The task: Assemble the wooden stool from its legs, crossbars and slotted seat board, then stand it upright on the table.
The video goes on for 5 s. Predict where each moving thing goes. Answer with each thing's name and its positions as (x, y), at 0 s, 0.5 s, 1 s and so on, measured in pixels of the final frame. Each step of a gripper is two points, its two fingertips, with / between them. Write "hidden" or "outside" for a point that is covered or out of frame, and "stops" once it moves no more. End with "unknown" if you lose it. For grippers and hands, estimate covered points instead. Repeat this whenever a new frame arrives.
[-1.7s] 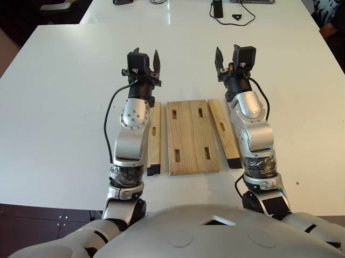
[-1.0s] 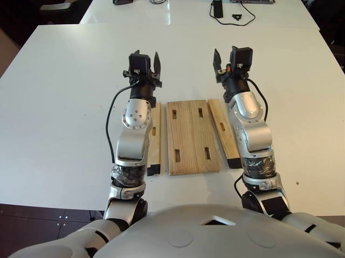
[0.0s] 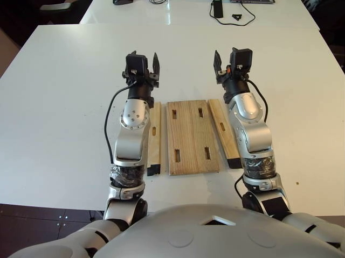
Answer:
short crossbar with black taped end: hidden hidden hidden (126, 139) (126, 139) (125, 139) (125, 138) (125, 137) (163, 120) (201, 103) (240, 86)
left gripper: (135, 51)/(155, 52) (127, 80)/(146, 82) (119, 109)/(137, 112) (111, 139)/(128, 142) (109, 142)/(127, 146) (113, 142)/(130, 146) (114, 144)/(129, 148) (116, 144)/(127, 146) (144, 129)/(154, 137) (173, 115)/(181, 128) (202, 101)/(208, 119)
right gripper: (216, 50)/(233, 47) (231, 57)/(249, 54) (245, 64)/(264, 62) (259, 71)/(279, 69) (261, 72)/(281, 70) (260, 74)/(279, 71) (259, 74)/(278, 72) (258, 75)/(277, 72) (249, 80)/(260, 72) (241, 86)/(243, 72) (232, 91)/(226, 73)

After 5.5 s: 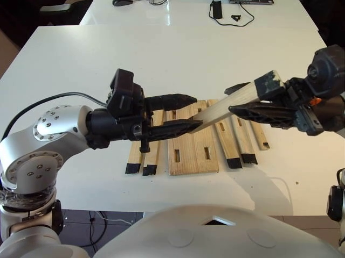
pale wooden leg with black tip: (241, 129) (241, 129) (241, 129) (240, 130) (244, 137) (245, 141) (245, 141) (245, 141) (244, 136) stops
short crossbar with black taped end: (237, 103) (279, 84) (256, 105) (250, 113) (251, 121) (251, 125) (251, 125) (252, 126) (251, 121) stops
left gripper: (197, 100)/(203, 123) (178, 109)/(187, 127) (178, 115)/(187, 133) (175, 117)/(184, 133) (176, 119)/(184, 135) (178, 122)/(185, 138) (178, 125)/(186, 141) (179, 125)/(186, 142) (177, 125)/(184, 141) (178, 125)/(185, 141) (177, 128)/(184, 144)
right gripper: (229, 109)/(224, 91) (272, 88)/(275, 77) (250, 109)/(251, 99) (244, 117)/(245, 107) (246, 126)/(245, 116) (246, 130)/(245, 120) (244, 133)/(243, 123) (243, 135)/(243, 122) (248, 108)/(249, 90) (230, 101)/(234, 85) (247, 71)/(254, 51)

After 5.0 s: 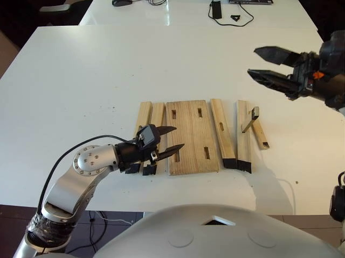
pale wooden leg with black tip: (244, 136) (244, 136) (244, 136) (244, 133) (245, 128) (245, 128) (245, 128) (244, 127) (229, 101) (208, 60) (190, 99)
short crossbar with black taped end: (250, 120) (250, 120) (250, 120) (250, 118) (250, 113) (251, 113) (251, 113) (249, 111) (261, 81) (283, 33) (254, 74)
left gripper: (177, 128)/(184, 144) (174, 132)/(182, 147) (175, 135)/(183, 150) (176, 137)/(184, 153) (176, 139)/(184, 155) (174, 140)/(183, 155) (174, 140)/(182, 155) (171, 139)/(180, 154) (177, 109)/(187, 125) (190, 61)/(200, 78) (208, 78)/(216, 99)
right gripper: (247, 71)/(254, 51) (248, 169)/(245, 149) (247, 165)/(246, 150) (241, 158)/(242, 144) (250, 148)/(255, 131) (247, 142)/(257, 127) (245, 142)/(256, 129) (245, 139)/(256, 130) (242, 127)/(251, 116) (237, 110)/(241, 93) (221, 137)/(224, 117)

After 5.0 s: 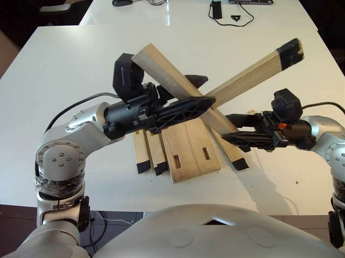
slotted wooden seat board: (188, 141) (188, 141) (188, 141) (188, 140) (189, 141) (197, 138) (197, 123) (195, 115) stops
wooden leg with black tip: (139, 138) (139, 138) (139, 138) (139, 138) (139, 138) (139, 138) (139, 138) (139, 138) (135, 135) (130, 132) (127, 130)
pale wooden leg with black tip: (190, 99) (181, 107) (168, 121) (155, 142) (159, 150) (168, 149) (172, 126) (172, 114) stops
short crossbar with black taped end: (254, 74) (244, 92) (219, 114) (197, 138) (198, 147) (206, 149) (206, 129) (205, 117) (204, 115) stops
left gripper: (208, 78)/(216, 99) (200, 94)/(204, 111) (184, 110)/(189, 127) (170, 132)/(177, 150) (174, 140)/(178, 159) (184, 139)/(185, 159) (186, 119)/(187, 136) (169, 107)/(176, 127) (150, 114)/(159, 131) (131, 124)/(142, 138) (117, 133)/(128, 144)
right gripper: (221, 137)/(224, 117) (218, 140)/(219, 121) (227, 134)/(228, 118) (241, 133)/(242, 118) (239, 132)/(241, 117) (235, 132)/(237, 118) (234, 125)/(238, 111) (228, 121)/(233, 108) (231, 121)/(237, 108) (236, 121)/(243, 109) (239, 121)/(248, 110)

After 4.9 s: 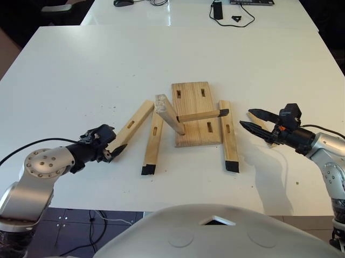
wooden leg with black tip: (127, 130) (127, 130) (123, 122) (109, 64) (182, 19) (236, 39) (240, 44) (241, 38) (245, 53) (250, 74) (250, 93)
left gripper: (116, 133)/(128, 144) (117, 134)/(128, 143) (114, 128)/(125, 135) (99, 73)/(116, 79) (152, 33)/(173, 54) (188, 60)/(205, 87) (190, 63)/(205, 92) (192, 53)/(207, 87) (177, 67)/(191, 96) (159, 87)/(169, 109) (145, 104)/(152, 120)
right gripper: (239, 121)/(249, 110) (238, 121)/(246, 110) (241, 115)/(249, 104) (268, 71)/(278, 64) (257, 54)/(260, 36) (238, 67)/(230, 39) (235, 64)/(227, 36) (234, 58)/(232, 35) (237, 72)/(237, 53) (240, 91)/(242, 75) (240, 109)/(244, 95)

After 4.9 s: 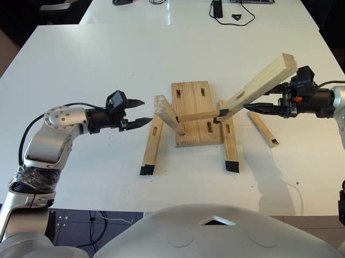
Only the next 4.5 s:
wooden leg with black tip: (253, 90) (249, 103) (258, 107) (257, 105) (252, 108) (247, 108) (243, 108) (240, 109) (239, 112) (239, 112)
pale wooden leg with black tip: (169, 114) (168, 114) (168, 114) (167, 114) (166, 114) (162, 113) (160, 112) (163, 115) (169, 122) (169, 122)
short crossbar with black taped end: (203, 115) (202, 115) (202, 115) (201, 115) (200, 115) (197, 115) (195, 115) (197, 117) (204, 121) (204, 121)
left gripper: (145, 103)/(153, 119) (145, 107)/(152, 123) (146, 107)/(152, 124) (146, 108)/(153, 124) (148, 106)/(155, 123) (149, 106)/(156, 123) (150, 106)/(157, 124) (153, 108)/(159, 126) (158, 110)/(164, 129) (172, 65)/(180, 84)
right gripper: (243, 106)/(246, 92) (240, 117)/(245, 104) (247, 119)/(252, 106) (246, 118)/(250, 105) (242, 121)/(246, 108) (238, 122)/(241, 108) (234, 122)/(237, 108) (232, 123)/(235, 109) (232, 126)/(233, 112) (233, 134)/(233, 119)

